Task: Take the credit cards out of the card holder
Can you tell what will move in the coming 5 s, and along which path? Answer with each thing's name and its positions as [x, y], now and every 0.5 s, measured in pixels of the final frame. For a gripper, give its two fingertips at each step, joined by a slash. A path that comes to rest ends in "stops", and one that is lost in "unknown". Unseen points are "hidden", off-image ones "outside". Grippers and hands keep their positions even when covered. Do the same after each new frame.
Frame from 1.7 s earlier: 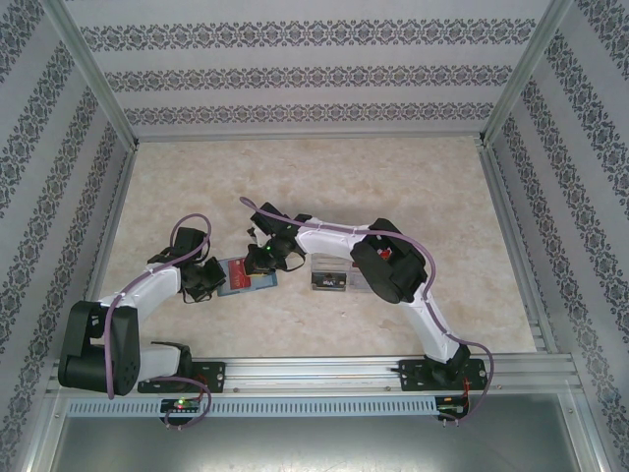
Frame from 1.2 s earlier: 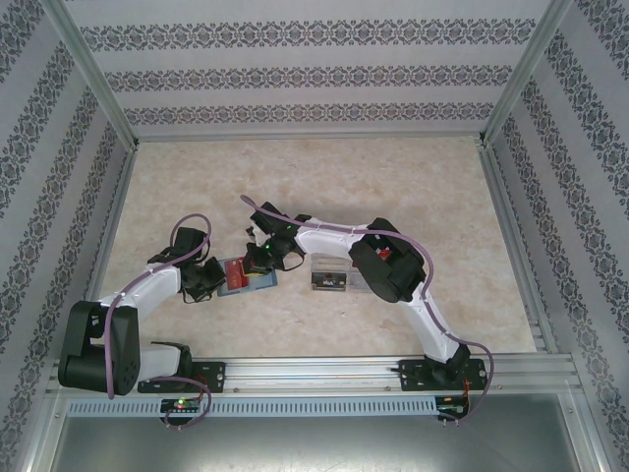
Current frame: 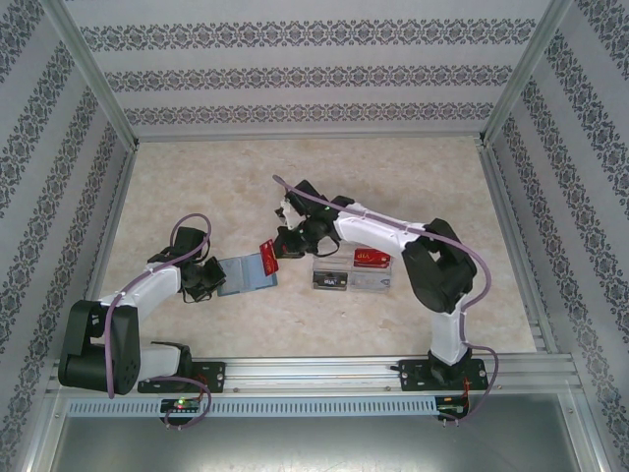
red credit card: [268, 257] [317, 250] hidden hidden hidden hidden [371, 257] stops
robot's left gripper: [220, 283]/[221, 283] [221, 282]/[224, 280] [212, 274]/[236, 257] [212, 273]/[236, 256] [212, 274]/[236, 257] [212, 274]/[235, 257] [212, 277]/[236, 260] [216, 279]/[238, 262] [218, 273]/[238, 258] [225, 277]/[235, 268] [222, 279]/[233, 271]
robot's right gripper: [276, 257]/[277, 257] [316, 244]/[316, 244] [372, 262]/[372, 262] [378, 253]/[378, 252] [376, 255]/[376, 254] [376, 252]/[380, 236] [343, 226]/[344, 225] [285, 253]/[286, 253] [273, 264]/[273, 264] stops

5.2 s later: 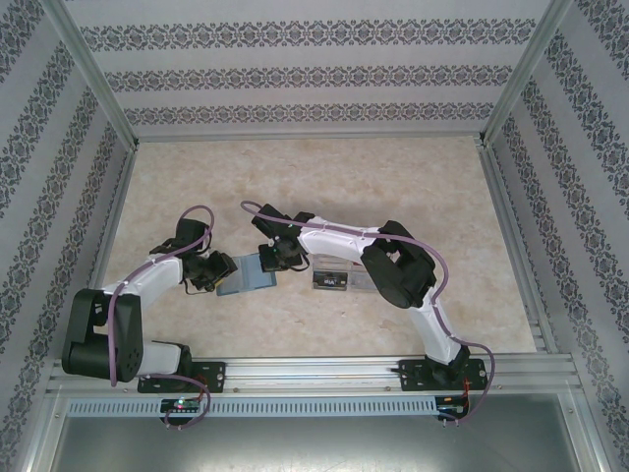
robot's left gripper: [222, 279]/[233, 271] [219, 280]/[231, 272] [228, 277]/[240, 267] [231, 275]/[245, 265] [216, 280]/[232, 268] [219, 281]/[234, 269] [225, 279]/[241, 267] [224, 279]/[248, 259] [223, 275]/[246, 256] [235, 268]/[254, 249] [239, 261]/[256, 244]
robot's right gripper: [271, 268]/[272, 268] [270, 268]/[270, 268] [270, 268]/[271, 268] [270, 268]/[271, 268] [269, 269]/[270, 269] [269, 269]/[269, 269] [269, 269]/[269, 269] [269, 269]/[269, 269] [269, 269]/[269, 269] [270, 268]/[270, 268] [273, 253]/[274, 253]

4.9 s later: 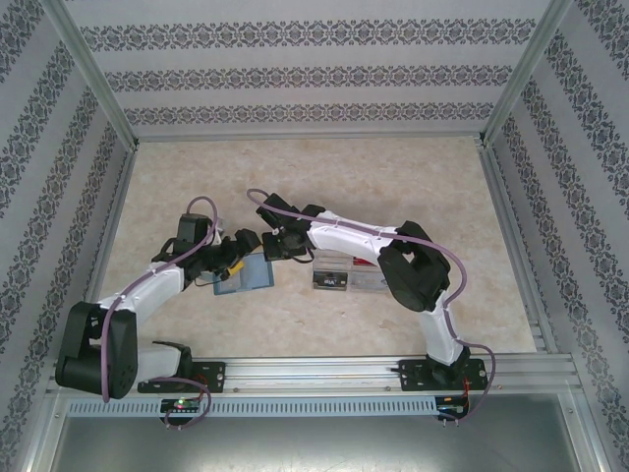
robot's left gripper: [244, 262]/[261, 244] [232, 267]/[248, 251] [218, 277]/[237, 261] [219, 281]/[238, 265] [226, 280]/[245, 264] [233, 275]/[251, 259] [245, 271]/[262, 256] [254, 269]/[270, 255] [236, 256]/[244, 250] [223, 277]/[224, 276] [225, 280]/[225, 280]
robot's right gripper: [274, 254]/[275, 254] [272, 253]/[273, 253] [271, 257]/[272, 257] [272, 265]/[273, 265] [273, 265]/[273, 265] [273, 265]/[273, 265] [274, 258]/[275, 258] [278, 252]/[279, 252] [271, 253]/[272, 253] [248, 262]/[253, 262] [245, 268]/[249, 269]

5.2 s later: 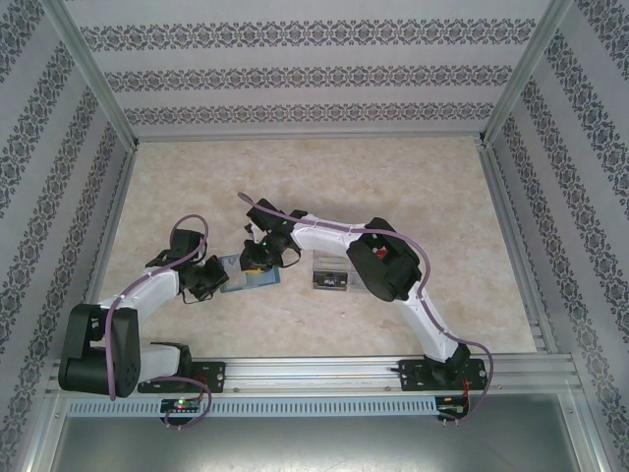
white credit card: [234, 272] [235, 272] [237, 271] [237, 271] [239, 271] [247, 269] [248, 270] [252, 270] [276, 253] hidden hidden
robot's left gripper: [225, 280]/[225, 280] [226, 280]/[226, 280] [225, 279]/[225, 279] [225, 279]/[225, 279] [225, 279]/[225, 279] [225, 279]/[225, 279] [225, 279]/[226, 279] [225, 279]/[226, 279] [226, 277]/[226, 277] [217, 278]/[234, 264] [214, 278]/[237, 259]
robot's right gripper: [244, 270]/[249, 271] [246, 270]/[246, 270] [249, 271]/[249, 271] [247, 270]/[250, 271] [249, 270]/[249, 270] [260, 269]/[261, 269] [254, 264]/[257, 265] [262, 265]/[262, 265] [281, 247]/[282, 247] [336, 259]/[336, 259] [370, 277]/[370, 276]

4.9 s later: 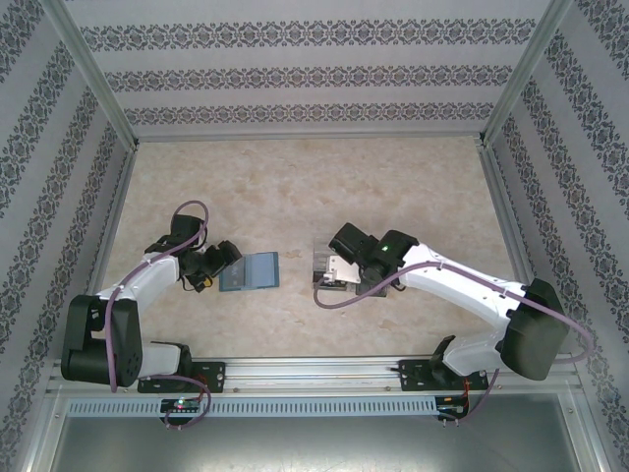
robot's left gripper: [214, 278]/[237, 259] [214, 278]/[237, 259] [213, 277]/[236, 258] [213, 277]/[236, 258] [219, 275]/[232, 264] [218, 268]/[231, 257] [225, 273]/[238, 263] [225, 275]/[238, 266] [222, 275]/[235, 265] [230, 273]/[243, 264] [236, 267]/[254, 255]
robot's right gripper: [368, 276]/[368, 275] [370, 278]/[370, 277] [367, 278]/[367, 276] [364, 267]/[366, 259] [311, 236]/[312, 236] [280, 261]/[281, 261] [280, 266]/[280, 266] stops

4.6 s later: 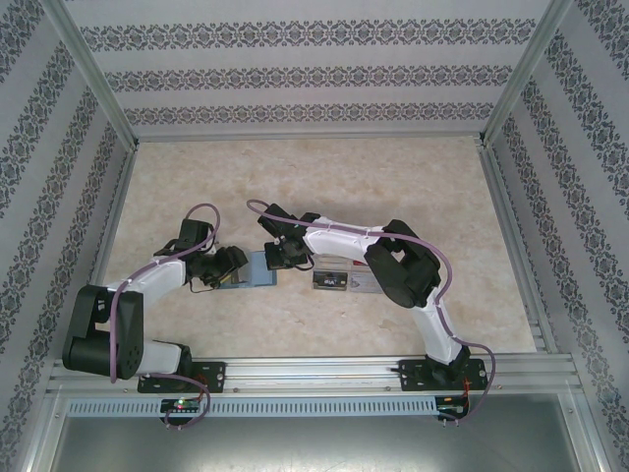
robot's left gripper: [230, 274]/[245, 263] [241, 266]/[256, 254] [252, 262]/[263, 253] [237, 261]/[244, 255] [223, 273]/[234, 265] [222, 278]/[233, 271] [232, 274]/[245, 264] [247, 268]/[259, 258] [257, 269]/[269, 261] [229, 258]/[232, 255] [228, 273]/[229, 273]
robot's right gripper: [277, 265]/[277, 265] [277, 265]/[277, 265] [277, 265]/[278, 265] [276, 263]/[276, 263] [273, 261]/[274, 261] [274, 263]/[275, 263] [275, 265]/[276, 265] [281, 265]/[282, 264] [285, 258]/[285, 258] [266, 254]/[267, 254] [248, 264]/[251, 264]

